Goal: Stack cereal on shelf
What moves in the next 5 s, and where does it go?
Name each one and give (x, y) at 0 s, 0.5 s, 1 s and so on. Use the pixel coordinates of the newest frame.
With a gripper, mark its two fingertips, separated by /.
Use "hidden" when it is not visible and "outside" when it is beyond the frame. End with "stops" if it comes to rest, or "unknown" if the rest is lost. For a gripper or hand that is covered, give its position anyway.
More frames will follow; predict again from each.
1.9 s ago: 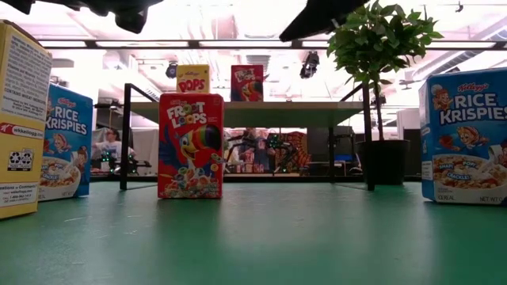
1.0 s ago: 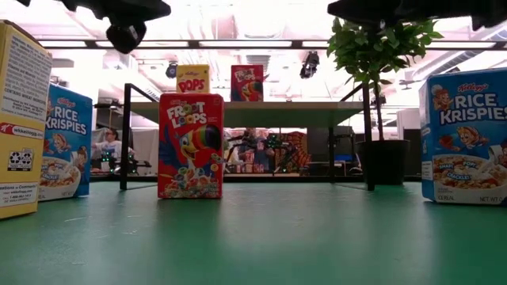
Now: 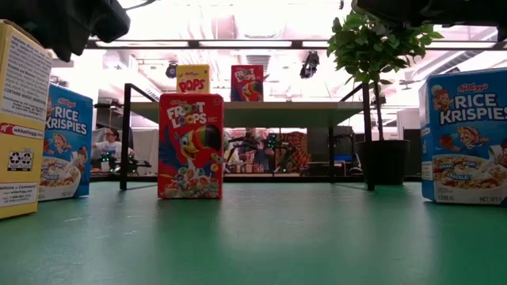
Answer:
blue Rice Krispies box: (59, 141) (59, 141) (52, 140) (48, 137) (51, 138) (57, 139) (63, 140) (62, 140) (62, 140) (79, 106) (120, 72)
robot's left gripper: (62, 61)/(71, 56) (49, 79)/(62, 71) (23, 78)/(38, 73) (7, 79)/(23, 76) (43, 78)/(56, 72) (59, 53)/(72, 44) (54, 61)/(66, 57) (35, 89)/(64, 84) (38, 104)/(63, 100) (53, 92)/(69, 87) (143, 13)/outside
robot's right gripper: (356, 0)/(356, 0) outside outside outside outside outside outside outside outside outside outside

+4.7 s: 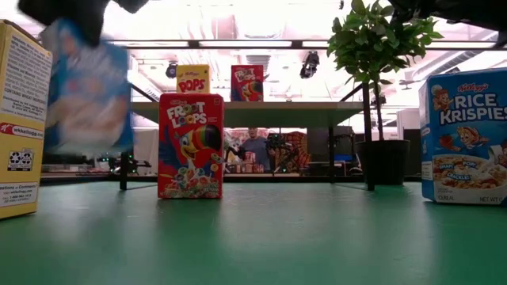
blue Rice Krispies box: (87, 89) (142, 61) (197, 34) (245, 16) (265, 37) (285, 59) (295, 74) (289, 79) stops
red Froot Loops box: (191, 146) (198, 157) (205, 169) (211, 178) stops
robot's left gripper: (84, 56)/(96, 44) outside outside outside (265, 11)/(266, 7) (281, 35)/(282, 32) (287, 56)/(289, 53) (289, 57)/(291, 52) (276, 32)/(278, 25) outside outside

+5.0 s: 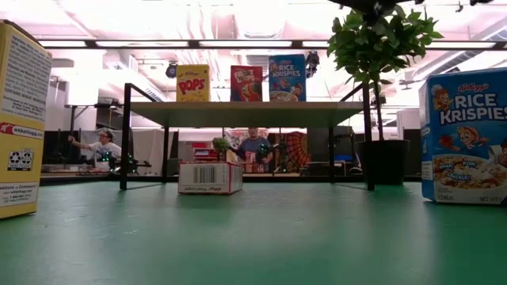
blue Rice Krispies box: (288, 80) (288, 80) (288, 80) (288, 80) (288, 80) (290, 80) (290, 80) (290, 80) (291, 81) (295, 85) (297, 86)
robot's right gripper: outside outside (282, 4)/(282, 4) (284, 39)/(285, 40) (278, 53)/(279, 57) (280, 46)/(283, 52) (284, 48)/(285, 54) (284, 58)/(285, 63) (286, 67)/(286, 70) (290, 71)/(290, 73) (293, 74)/(292, 76)

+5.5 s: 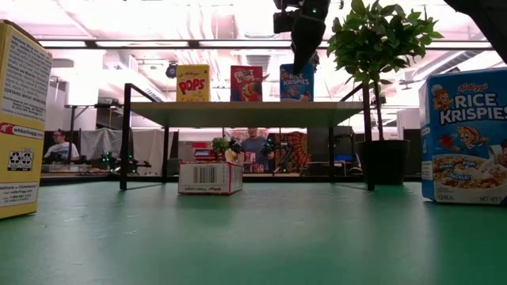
robot's right gripper: (293, 74)/(292, 76) (291, 73)/(291, 76) (285, 52)/(287, 57) (274, 30)/(274, 36) (301, 72)/(301, 72) (308, 79)/(308, 79) (309, 79)/(309, 79) (298, 70)/(298, 70) (246, 50)/(246, 50) (226, 65)/(226, 65) (227, 75)/(227, 75)

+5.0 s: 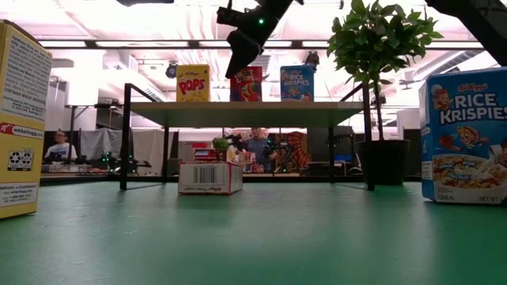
robot's left gripper: outside outside (171, 4)/outside (170, 17)/(168, 9) (182, 21)/(178, 6) (185, 48)/(181, 29) (177, 40)/(166, 9) outside outside outside outside
robot's right gripper: (227, 75)/(227, 75) (226, 75)/(226, 75) (224, 58)/(224, 58) (232, 69)/(232, 69) (228, 62)/(228, 62) (261, 85)/(261, 85) (230, 83)/(230, 83) (212, 73)/(212, 73) (209, 68)/(209, 68) (177, 60)/(177, 60) (205, 105)/(205, 105)

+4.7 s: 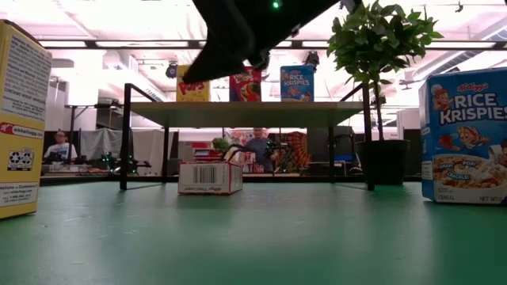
red Froot Loops box: (211, 178) (211, 179) (212, 181) (212, 182) (225, 184) (225, 184) (225, 184) (226, 184) (228, 183) (229, 182) (238, 186)
robot's left gripper: outside outside outside outside outside outside outside (173, 19)/outside (185, 39)/outside (200, 66)/(208, 25) (202, 97)/(217, 64)
robot's right gripper: (187, 77)/(187, 77) (198, 117)/(198, 117) (206, 157)/(206, 157) (208, 147)/(208, 147) (309, 41)/(309, 41) (292, 102)/(292, 102) (263, 105)/(263, 105) (259, 118)/(259, 118) (276, 153)/(276, 153) (289, 168)/(289, 168) (306, 175)/(306, 175)

